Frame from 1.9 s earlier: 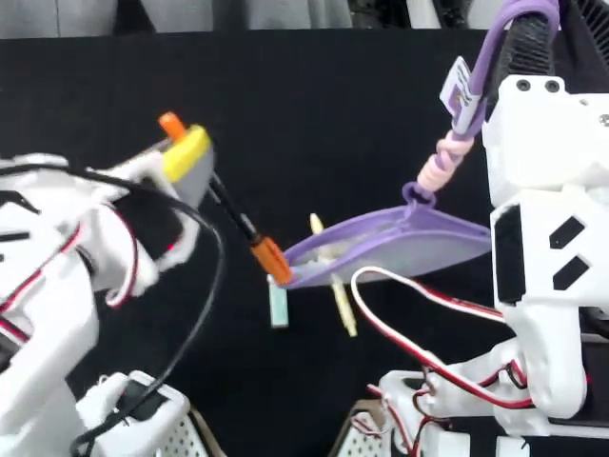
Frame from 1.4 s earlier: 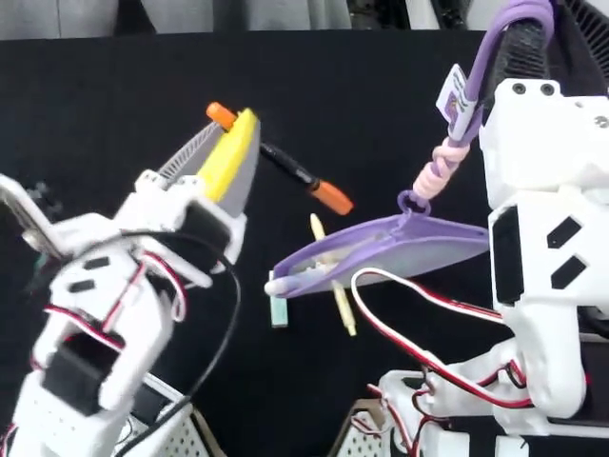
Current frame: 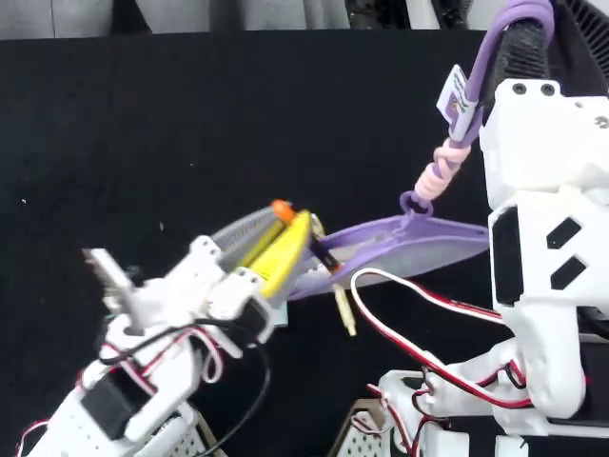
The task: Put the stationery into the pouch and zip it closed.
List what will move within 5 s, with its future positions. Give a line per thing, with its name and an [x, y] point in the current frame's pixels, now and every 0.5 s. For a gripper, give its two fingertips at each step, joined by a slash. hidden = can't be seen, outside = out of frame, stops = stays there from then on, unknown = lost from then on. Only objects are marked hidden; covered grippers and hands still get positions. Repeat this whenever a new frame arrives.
purple mesh zip pouch: [383, 252] [387, 239] [391, 226] [395, 213] [401, 217] [422, 225] [436, 235] [428, 254] [438, 266] [444, 266] [421, 270]
black marker with orange ends: [316, 248] [322, 237] [329, 227] [335, 217] [340, 228] [365, 226] [384, 227] [384, 268] [406, 307] [426, 317] [415, 324]
pale yellow pen: [334, 275] [334, 275] [334, 275] [334, 275] [334, 275] [334, 275] [333, 274] [332, 274] [332, 273] [315, 261] [262, 220]
white pen with green cap: [331, 270] [334, 256] [336, 242] [339, 228] [345, 237] [364, 233] [379, 233] [382, 272] [402, 303] [417, 307] [405, 314]
left gripper: [283, 204]/[307, 211] [273, 213]/[295, 216] [264, 222]/[283, 220] [255, 231]/[270, 225] [284, 242]/[304, 240] [306, 241]/[332, 238] [308, 232]/[338, 222] [308, 231]/[333, 220] [312, 230]/[329, 223] [292, 223]/[304, 217] [232, 188]/[244, 179]

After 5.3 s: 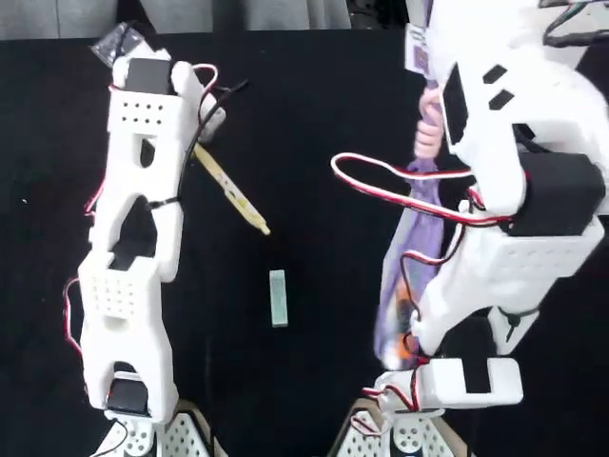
purple mesh zip pouch: [414, 268] [381, 231] [349, 193] [358, 186] [350, 203] [347, 218] [342, 225] [344, 235] [360, 237] [363, 224] [371, 216]
black marker with orange ends: [404, 322] [356, 249] [308, 176] [338, 147] [296, 189] [285, 198] [278, 220] [284, 231] [312, 214] [301, 213] [308, 201]
pale yellow pen: [225, 183] [196, 164] [167, 146] [179, 138] [206, 126] [191, 114] [196, 127] [245, 169] [303, 191] [288, 195] [296, 181]
white pen with green cap: [396, 314] [361, 259] [326, 204] [348, 176] [319, 209] [314, 218] [305, 233] [311, 243] [333, 235] [324, 232] [328, 221]
left gripper: [191, 152]/[203, 143] [154, 133]/[165, 123] [118, 113]/[128, 104] [131, 108]/[141, 98] [157, 96]/[167, 86] [138, 85]/[149, 75] [147, 97]/[158, 87] [208, 134]/[220, 125] [250, 143]/[265, 134] [149, 65]/[173, 57] [166, 131]/[184, 126]
right gripper: outside outside outside outside [422, 17]/[438, 5] [426, 20]/[442, 6] [430, 23]/[446, 8] [439, 22]/[455, 7] [476, 18]/[492, 5] [490, 19]/[508, 5] [540, 21]/[560, 9]

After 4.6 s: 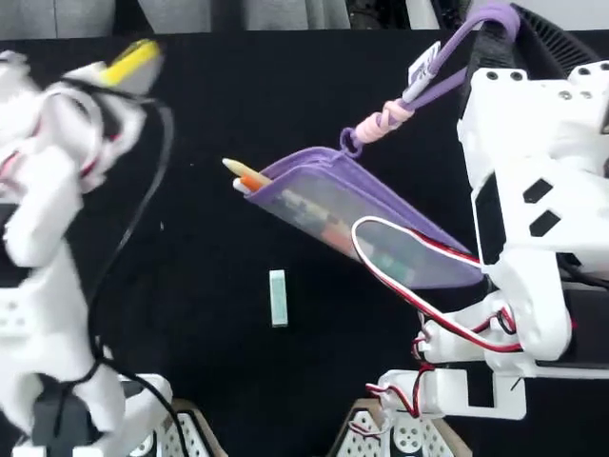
purple mesh zip pouch: [364, 221] [373, 215] [377, 209] [384, 211] [388, 202] [391, 198] [389, 212] [376, 222] [373, 231] [366, 241] [369, 249]
black marker with orange ends: [299, 213] [310, 198] [316, 187] [332, 182] [335, 172] [338, 164] [340, 168] [326, 182] [313, 215] [299, 240] [304, 254]
pale yellow pen: [285, 196] [299, 177] [308, 164] [325, 157] [344, 170] [362, 182] [368, 193] [357, 211] [353, 230] [349, 248] [354, 254]
white pen with green cap: [322, 231] [330, 219] [336, 208] [348, 205] [351, 199] [355, 194] [358, 197] [349, 208] [339, 233] [325, 250] [329, 261]
left gripper: [128, 49]/[155, 42] [175, 151]/[191, 148] [226, 136]/[241, 131] [276, 132]/[289, 127] [244, 127]/[256, 122] [228, 124]/[240, 119] [267, 122]/[279, 119] [282, 99]/[294, 95] [270, 110]/[282, 106] [222, 136]/[234, 132] [239, 169]/[257, 164]
right gripper: [493, 19]/[511, 5] [552, 21]/[573, 10] [552, 21]/[573, 10] [555, 20]/[576, 10] [552, 22]/[573, 11] [554, 26]/[574, 15] [564, 45]/[584, 33] [540, 66]/[560, 53] [534, 66]/[554, 53] stops

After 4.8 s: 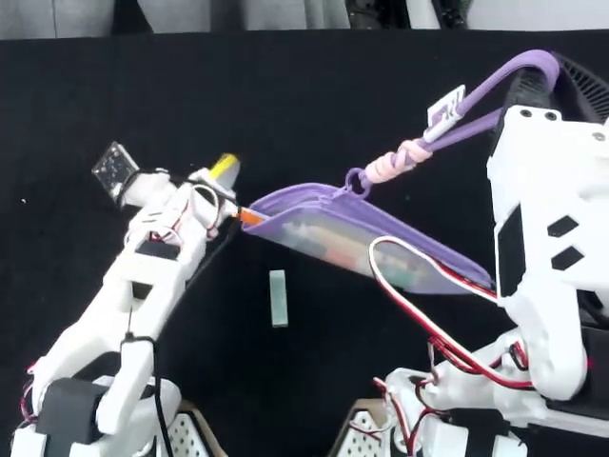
purple mesh zip pouch: [366, 240] [373, 263] [379, 286] [364, 230] [430, 199] [455, 245] [459, 268] [464, 273] [471, 266] [474, 262] [469, 264]
black marker with orange ends: [300, 238] [309, 277] [319, 316] [301, 234] [449, 168] hidden hidden [473, 345] hidden hidden hidden
pale yellow pen: [350, 246] [361, 267] [371, 289] [362, 248] [431, 224] [454, 274] [446, 297] [439, 302] [438, 295] stops
white pen with green cap: [325, 248] [334, 281] [343, 313] [324, 249] [433, 199] [484, 283] [474, 325] [465, 336] [475, 331] [479, 327] [478, 323]
left gripper: [224, 160]/[236, 155] [262, 183]/[288, 177] [301, 206]/[340, 198] [203, 153]/[222, 146] [206, 143]/[218, 139] [213, 144]/[226, 141] [200, 175]/[221, 166] [206, 214]/[237, 203] [247, 254]/[285, 247] [267, 280]/[306, 277] [260, 284]/[288, 282]
right gripper: [534, 66]/[554, 53] [524, 65]/[543, 54] [514, 65]/[533, 55] [513, 46]/[534, 38] [528, 63]/[549, 58] [489, 92]/[511, 85] [464, 83]/[485, 76] [450, 63]/[470, 56] [444, 41]/[463, 34] [430, 23]/[450, 16] [403, 16]/[425, 8]

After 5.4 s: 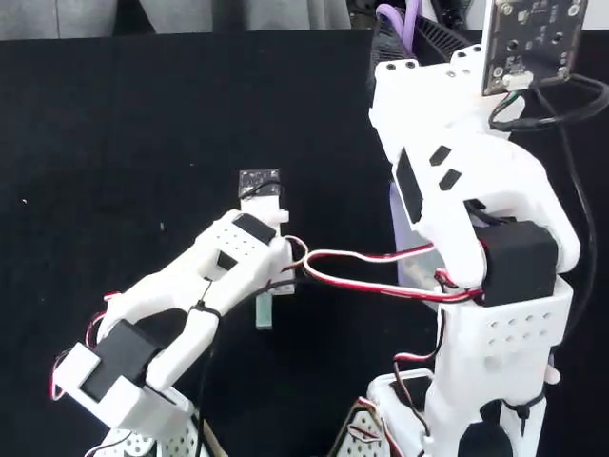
purple mesh zip pouch: [466, 267] [466, 286] [381, 286] [387, 289] [304, 257] [328, 243] [324, 259] [333, 259] [337, 268] [341, 277] [340, 271]
black marker with orange ends: hidden hidden hidden hidden [322, 290] [343, 268] [341, 291] [352, 291] [358, 297] [364, 303] [362, 301]
pale yellow pen: [438, 290] hidden hidden hidden [319, 279] [333, 256] [335, 277] [343, 274] [349, 282] [354, 289] [353, 285]
mint green eraser: [265, 301] [167, 241] [128, 223] [115, 225] [109, 226] [117, 224] [169, 192] [208, 189] [270, 232] [332, 275] [363, 289]
white pen with green cap: [481, 322] [473, 319] hidden hidden [280, 287] [306, 238] [287, 281] [297, 272] [304, 279] [311, 286] [307, 286]
left gripper: [258, 285]/[273, 283] [152, 233]/[167, 225] [111, 217]/[123, 206] [98, 219]/[110, 207] [93, 220]/[105, 208] [101, 217]/[113, 205] [147, 176]/[168, 161] [187, 178]/[208, 166] [217, 199]/[248, 194] [246, 220]/[288, 222] [199, 211]/[250, 203]
right gripper: [385, 14]/[406, 7] [321, 26]/[343, 21] [230, 75]/[252, 69] [234, 71]/[257, 64] [236, 70]/[259, 63] [269, 68]/[290, 62] [319, 79]/[344, 73] [372, 73]/[392, 69] [373, 73]/[394, 69] [374, 73]/[395, 69] [395, 66]/[415, 61]

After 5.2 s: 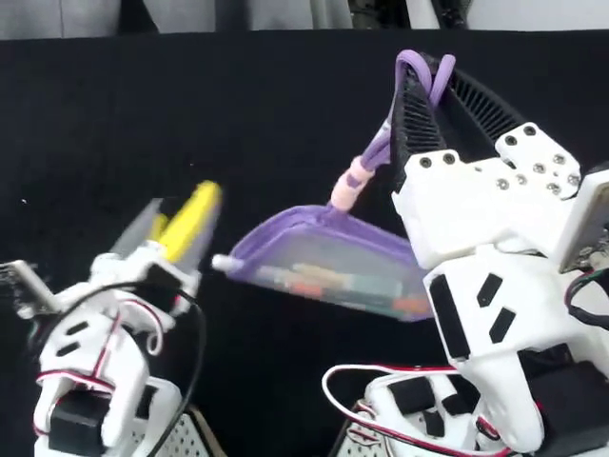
purple mesh zip pouch: [338, 264] [340, 259] [361, 264] [381, 286] [381, 328] [347, 284] [351, 275] [354, 268] stops
black marker with orange ends: [360, 298] [361, 295] [378, 301] [397, 309] [395, 333] [376, 315] [373, 307] [374, 301] stops
pale yellow pen: [350, 281] [352, 276] [375, 282] [392, 299] [392, 328] [366, 302] [367, 292] [367, 284] stops
mint green eraser: [366, 288] [364, 284] [390, 288] [404, 300] [400, 324] [385, 300] [389, 295] stops
white pen with green cap: [303, 285] [303, 279] [330, 282] [360, 289] [366, 362] [324, 319] [322, 303] [331, 289] [348, 292] stops
left gripper: [160, 199]/[214, 183] [156, 256]/[208, 241] [198, 253]/[249, 251] [235, 236]/[289, 243] [317, 255]/[364, 288] [256, 205]/[304, 213] [260, 226]/[306, 247] [273, 250]/[318, 285] [293, 271]/[328, 310] [268, 260]/[305, 303] [276, 259]/[310, 302]
right gripper: [408, 62]/[428, 55] [408, 60]/[428, 53] [410, 59]/[430, 52] [411, 58]/[431, 51] [408, 62]/[428, 54] [398, 47]/[420, 40] [405, 52]/[425, 44] [410, 56]/[430, 48] stops

